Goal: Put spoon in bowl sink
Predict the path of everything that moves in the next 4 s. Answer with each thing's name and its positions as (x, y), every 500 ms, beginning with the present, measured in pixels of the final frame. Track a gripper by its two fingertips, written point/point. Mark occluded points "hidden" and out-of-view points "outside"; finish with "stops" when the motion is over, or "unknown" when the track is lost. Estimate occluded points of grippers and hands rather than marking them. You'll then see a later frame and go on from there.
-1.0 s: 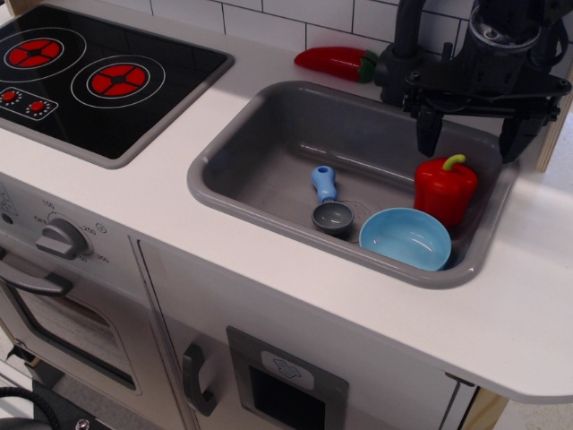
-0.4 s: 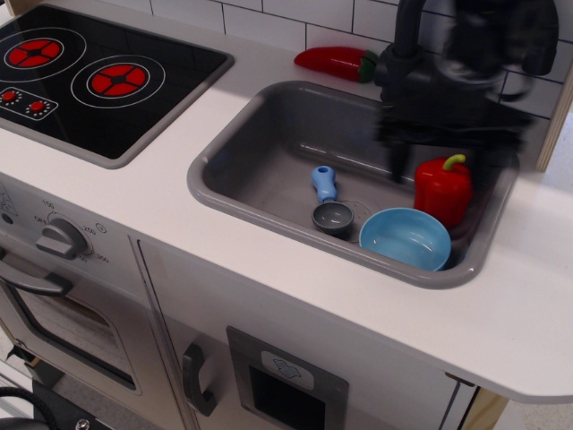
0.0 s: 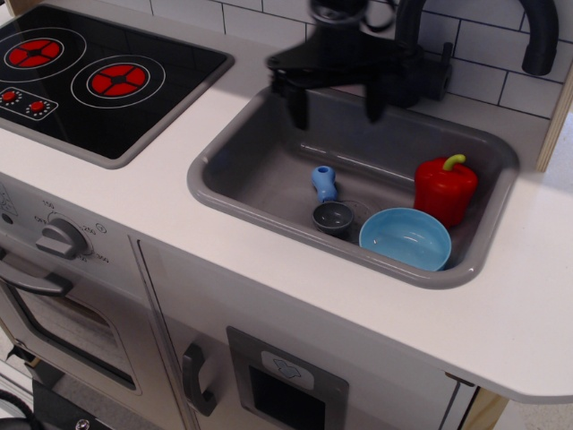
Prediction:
gray spoon with blue handle: (329, 203) (329, 203) (329, 203) (329, 203) (334, 205) (332, 165) (351, 159) (382, 211) (385, 233)
black robot gripper: (301, 127)/(373, 122) (300, 151)/(365, 146) (299, 174)/(356, 169) (298, 198)/(347, 193) (315, 207)/(343, 203) (312, 168)/(343, 164) (329, 162)/(360, 158) (356, 208)/(390, 204) (352, 226)/(395, 219)

